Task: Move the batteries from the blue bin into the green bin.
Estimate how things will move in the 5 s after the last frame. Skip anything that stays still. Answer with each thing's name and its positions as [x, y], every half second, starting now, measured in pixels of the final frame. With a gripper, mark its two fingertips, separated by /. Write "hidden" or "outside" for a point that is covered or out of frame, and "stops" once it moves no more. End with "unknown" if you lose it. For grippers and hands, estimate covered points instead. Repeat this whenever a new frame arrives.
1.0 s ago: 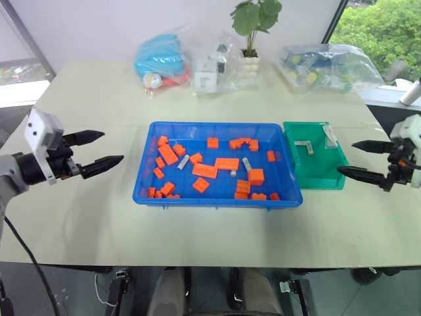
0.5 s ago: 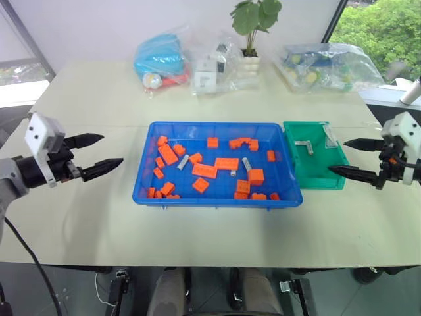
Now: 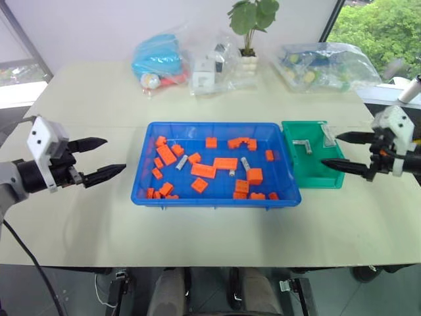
grey battery: [182, 162] [178, 163] [178, 163] [177, 164] [182, 150] [303, 129] [296, 165] hidden hidden hidden [299, 167]
grey battery: [232, 170] [230, 170] hidden hidden [229, 170] [226, 170] [226, 170] [228, 170] [228, 170] [228, 170] [255, 143]
small orange block: [195, 159] [191, 159] [191, 159] [191, 163] stops
long orange block: [226, 163] [222, 163] hidden hidden [221, 163] [218, 163] [217, 163] [219, 163] [217, 163] [214, 161] [207, 162]
left gripper: [108, 141]/[126, 165] [127, 151]/[142, 178] [130, 147]/[144, 175] [128, 145]/[143, 172] [132, 141]/[148, 169] [152, 144]/[165, 172] [157, 142]/[169, 171] [153, 142]/[166, 171] [153, 141]/[166, 170] [155, 142]/[168, 171] [166, 147]/[175, 178]
right gripper: [335, 137]/[320, 161] [230, 124]/[218, 149] [178, 152]/[168, 172] [171, 160]/[168, 176] [180, 146]/[173, 155] [299, 129]/[289, 135] [282, 108]/[260, 128] [241, 151]/[224, 170] [228, 164]/[216, 182] [228, 167]/[222, 173] [263, 137]/[255, 147]

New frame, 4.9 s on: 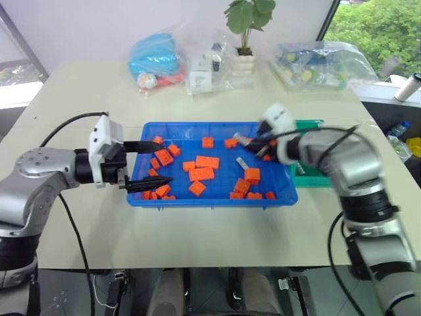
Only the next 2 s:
grey battery: [241, 139] [312, 161] hidden hidden [316, 164]
grey battery: [242, 163] [242, 163] [244, 163] [250, 153] [272, 132]
left gripper: [164, 147]/[174, 178] [176, 146]/[182, 178] [180, 144]/[186, 176] [179, 141]/[187, 174] [180, 140]/[189, 172]
right gripper: [249, 138]/[243, 145] [321, 134]/[303, 151] [242, 148]/[232, 159] [244, 144]/[237, 150] [267, 121]/[262, 124]

